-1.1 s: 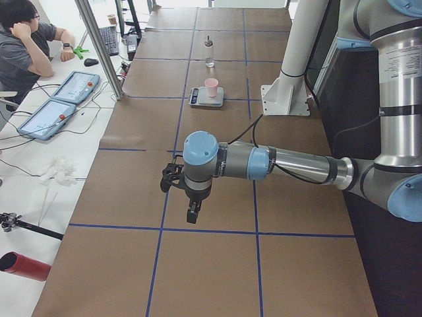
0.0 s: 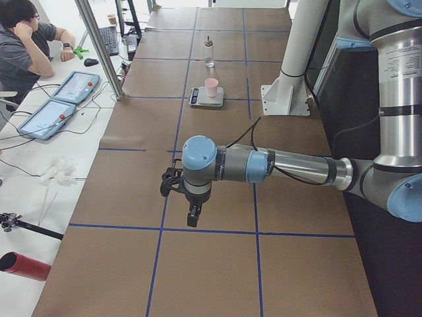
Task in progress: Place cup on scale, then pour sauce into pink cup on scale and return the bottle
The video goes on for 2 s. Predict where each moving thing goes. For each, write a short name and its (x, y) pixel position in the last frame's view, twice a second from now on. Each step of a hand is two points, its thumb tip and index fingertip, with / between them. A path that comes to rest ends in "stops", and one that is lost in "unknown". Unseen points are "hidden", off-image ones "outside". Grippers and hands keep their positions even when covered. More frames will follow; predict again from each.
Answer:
green-handled tool: (80, 50) (80, 50) (77, 43) (74, 35) (71, 28)
human hand on the left: (24, 23)/(18, 24) (33, 25)/(38, 28) (45, 28)/(51, 31) (58, 31)/(63, 34) (69, 33)/(74, 37)
human hand on the right: (62, 59)/(65, 61) (62, 59)/(65, 61) (63, 50)/(67, 52) (65, 40)/(68, 42) (66, 32)/(70, 33)

